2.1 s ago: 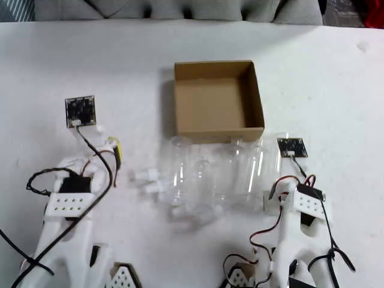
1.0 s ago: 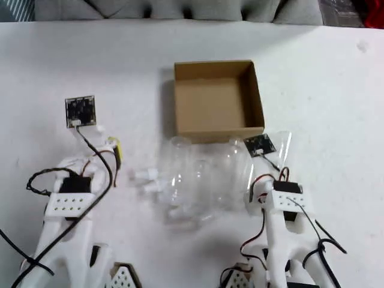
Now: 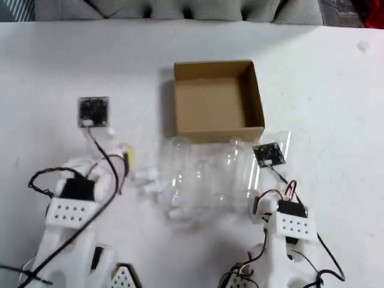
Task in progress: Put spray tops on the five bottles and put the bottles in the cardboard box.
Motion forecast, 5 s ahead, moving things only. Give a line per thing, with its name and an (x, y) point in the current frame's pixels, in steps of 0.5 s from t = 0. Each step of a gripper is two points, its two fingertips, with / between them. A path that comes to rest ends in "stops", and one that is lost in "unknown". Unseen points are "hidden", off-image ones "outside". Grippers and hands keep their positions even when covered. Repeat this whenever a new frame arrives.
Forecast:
clear plastic bottle: (178, 170) (178, 170) (178, 170) (151, 164) (104, 158) (76, 149) (76, 149) (76, 149) (76, 149) (79, 149) (84, 149)
white spray top: (150, 175) hidden (150, 175) (136, 172) (118, 170) stops
left gripper: (116, 144)/(130, 145) (163, 145)/(188, 158) (167, 144)/(189, 150) (154, 144)/(172, 149) (97, 125)/(122, 125) (50, 124)/(83, 118) (51, 133)/(86, 133) (62, 147)/(90, 165) (77, 151)/(95, 181) (82, 150)/(98, 177) (89, 149)/(104, 173)

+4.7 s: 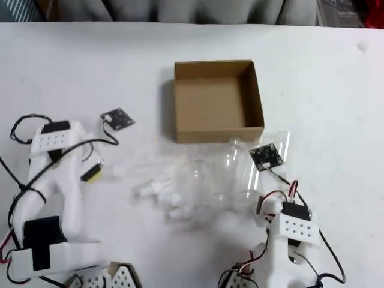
clear plastic bottle: (80, 149) (86, 149) (89, 149) (89, 149) (87, 148) (85, 146) (83, 139) (76, 132) (76, 128) (80, 128) (85, 132)
left gripper: (82, 150)/(100, 175) (93, 148)/(107, 171) (94, 142)/(106, 164) (96, 142)/(104, 169) (95, 140)/(104, 166) (95, 137)/(105, 161) (99, 129)/(110, 152) (81, 121)/(92, 156) (86, 117)/(95, 142) (87, 118)/(95, 145) (91, 121)/(98, 152)

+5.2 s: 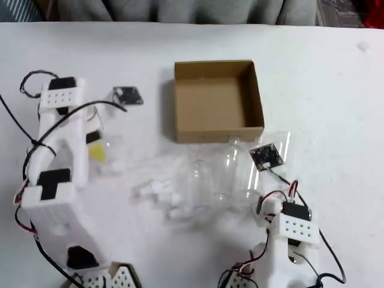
clear plastic bottle: (89, 139) (89, 144) (81, 144) (69, 141) (68, 141) (70, 141) (76, 138) (81, 135) (109, 108) (140, 108) (156, 116)
clear plastic bottle: (201, 191) (201, 191) (201, 191) (201, 191) hidden (202, 192) (206, 195) (209, 198) (210, 228) (206, 241) (204, 242)
white spray top: (153, 188) (153, 188) (153, 188) (153, 188) hidden hidden hidden hidden hidden (268, 75) (232, 56)
left gripper: (97, 127)/(104, 161) (83, 137)/(106, 145) (68, 140)/(96, 133) (55, 138)/(81, 125) (52, 138)/(77, 124) (55, 137)/(80, 124) (59, 134)/(85, 122) (64, 131)/(90, 120) (97, 106)/(126, 99) (131, 104)/(161, 105) (150, 107)/(179, 113)
right gripper: (260, 185)/(271, 182) (260, 185)/(271, 182) (242, 186)/(251, 179) (204, 190)/(210, 176) (159, 200)/(159, 180) (158, 186)/(158, 171) (171, 162)/(177, 150) (184, 137)/(195, 129) (218, 124)/(235, 118) (246, 84)/(263, 83) (218, 42)/(236, 38)

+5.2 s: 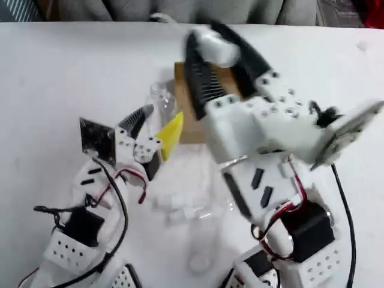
clear plastic bottle: (157, 116) (155, 126) (148, 133) stops
white spray top: (208, 43) (183, 48) (189, 76) (173, 98) (164, 99) (159, 82) (172, 73) (181, 87) (170, 91) (162, 97) (162, 104)
left gripper: (152, 106)/(182, 112) (148, 112)/(179, 123) (140, 115)/(172, 124) (141, 116)/(172, 124) (141, 116)/(172, 124) stops
right gripper: (192, 30)/(212, 22) (157, 34)/(178, 23) (163, 66)/(183, 55) (148, 92)/(167, 79) (140, 94)/(158, 81) (137, 78)/(155, 66) (150, 66)/(168, 57) (157, 78)/(175, 70) (149, 85)/(168, 76) (143, 93)/(163, 84) (143, 101)/(161, 93)

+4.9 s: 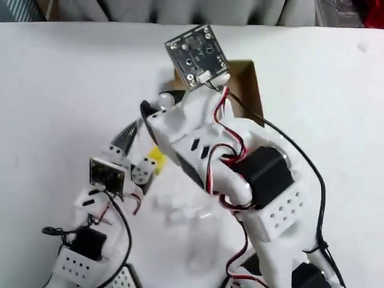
cardboard box: (218, 102) (218, 102) (218, 102) (218, 102) (218, 102) (218, 102) (218, 102) (217, 102) (215, 102) (210, 109) (207, 116)
clear plastic bottle: (204, 242) (204, 242) (204, 242) (204, 242) (204, 242) (204, 242) (204, 242) (204, 242) (204, 242) (213, 245) (221, 247)
clear plastic bottle: hidden hidden hidden (229, 173) (229, 173) (229, 173) (229, 173) (229, 173) (229, 173) (230, 183) (230, 193)
clear plastic bottle: hidden hidden hidden hidden hidden hidden (253, 173) (253, 173) (253, 173) (257, 183) (261, 192)
right gripper: (144, 101)/(161, 93) (140, 103)/(159, 94) (142, 98)/(172, 84) (156, 90)/(181, 78) (166, 112)/(176, 109) (184, 105)/(194, 101) (248, 101)/(266, 98) (245, 104)/(263, 101) (243, 107)/(261, 105) (239, 123)/(255, 121) (235, 137)/(250, 135)

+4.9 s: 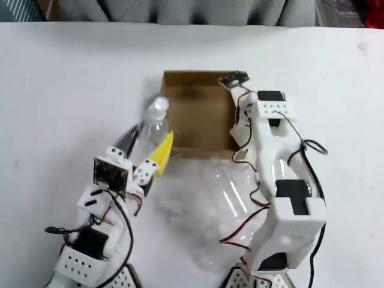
cardboard box: (206, 115) (207, 121) stops
clear plastic bottle: (151, 136) (151, 136) (154, 128) (146, 118) (142, 116) (156, 119) (163, 125) (162, 127) (160, 125) (163, 109) (173, 81)
clear plastic bottle: (259, 191) (267, 196) (271, 200) (272, 200) (272, 200) (271, 200) (270, 200) (270, 200) (272, 200) hidden hidden
white spray top: (158, 109) (158, 109) (156, 98) (139, 84) (130, 80) (148, 84) (153, 94) (147, 100) (145, 97) (153, 82) (171, 55)
left gripper: (144, 122)/(173, 131) (144, 122)/(173, 131) (146, 118)/(174, 123) (138, 111)/(164, 111) (133, 109)/(159, 107) (147, 112)/(173, 111) (154, 117)/(180, 117) (153, 118)/(179, 118) (150, 114)/(177, 115) (154, 96)/(181, 98) (165, 67)/(192, 72)
right gripper: (235, 136)/(250, 133) (236, 141)/(250, 140) (239, 135)/(253, 133) (212, 142)/(225, 137) (172, 163)/(183, 157) (156, 171)/(165, 164) (163, 166)/(173, 159) (177, 155)/(187, 150) (211, 149)/(222, 146) (237, 144)/(248, 142) (236, 146)/(248, 144)

